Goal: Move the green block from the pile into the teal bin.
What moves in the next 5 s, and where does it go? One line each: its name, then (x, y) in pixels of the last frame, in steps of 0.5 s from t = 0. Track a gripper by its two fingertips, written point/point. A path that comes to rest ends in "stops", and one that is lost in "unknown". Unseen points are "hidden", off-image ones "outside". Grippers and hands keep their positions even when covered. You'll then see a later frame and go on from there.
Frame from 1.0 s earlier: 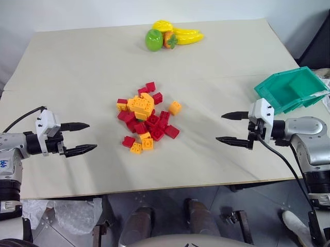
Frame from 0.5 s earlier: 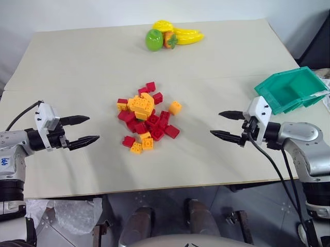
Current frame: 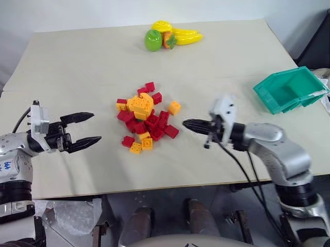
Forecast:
green block: (141, 118) hidden (139, 117) (135, 118) (136, 118) (140, 117) (140, 117) (140, 117) (137, 117) (144, 108) (213, 80)
long orange brick: (140, 104) (136, 104) (143, 95) (137, 93) (139, 92) (144, 92) (144, 92) (144, 92) (141, 92) (141, 92) (146, 91)
stepped orange block: (144, 111) (139, 111) (155, 82) (154, 79) (157, 79) (162, 79) (162, 79) (162, 79) (158, 79) (158, 79) (163, 79)
rounded orange block: (147, 99) (142, 98) hidden (147, 99) (150, 98) (155, 98) (155, 98) (155, 98) hidden (152, 98) (157, 98)
small red block: (157, 98) (153, 97) hidden (156, 87) (157, 89) (162, 90) (162, 90) hidden (158, 90) hidden (164, 89)
small red block: (143, 92) (138, 92) (136, 92) (126, 90) (128, 89) (133, 88) (133, 88) (133, 88) (129, 89) (130, 89) (135, 88)
left gripper: (94, 115)/(102, 137) (93, 123)/(98, 148) (95, 121)/(101, 148) (97, 116)/(104, 142) (97, 119)/(103, 145) (97, 117)/(103, 143) (97, 118)/(103, 143) (95, 123)/(101, 148) (92, 124)/(100, 150) (100, 119)/(108, 144) (143, 107)/(149, 133)
right gripper: (183, 122)/(182, 123) (123, 127)/(122, 128) (145, 104)/(146, 107) (141, 112)/(140, 114) (137, 123)/(137, 125) (167, 119)/(166, 124) (189, 102)/(183, 122) (157, 105)/(152, 123) (141, 111)/(136, 123) (148, 103)/(143, 112) (217, 77)/(212, 86)

